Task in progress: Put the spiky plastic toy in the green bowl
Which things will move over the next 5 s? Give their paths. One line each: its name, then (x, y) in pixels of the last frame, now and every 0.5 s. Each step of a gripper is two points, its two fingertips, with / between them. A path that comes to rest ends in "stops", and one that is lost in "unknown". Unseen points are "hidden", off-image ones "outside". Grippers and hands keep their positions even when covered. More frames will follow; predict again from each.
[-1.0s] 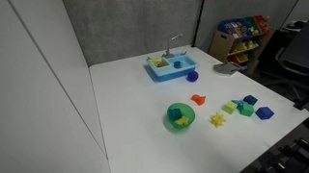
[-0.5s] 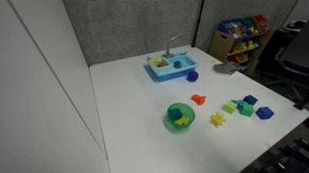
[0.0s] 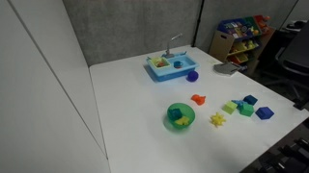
yellow spiky plastic toy: (218, 120) (218, 120) (218, 120) (218, 120) (218, 120) (218, 120) (218, 120) (218, 120) (218, 120) (217, 118) (215, 112)
gripper: outside (305, 68)/(299, 77) (273, 74)/(263, 83) (254, 85)/(243, 92) (245, 95)/(234, 101) (242, 98)/(230, 103) (241, 99)/(229, 105) (236, 105)/(224, 110) (230, 110)/(219, 117) (227, 114)/(216, 121) (223, 117)/(216, 122)

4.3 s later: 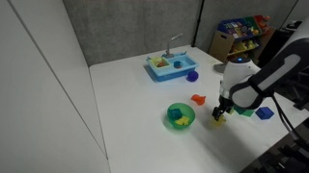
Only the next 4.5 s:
yellow spiky plastic toy: (218, 120) (216, 114) (213, 108) (209, 104) (199, 104) (191, 112) (186, 117) stops
gripper: (228, 113)/(217, 120) (225, 116)/(215, 123) (221, 113)/(214, 117) (213, 102)/(208, 105) (203, 103)/(198, 106) (201, 107)/(195, 112) (208, 106)/(198, 113) (217, 98)/(205, 103) (237, 83)/(221, 87) (266, 67)/(247, 72)

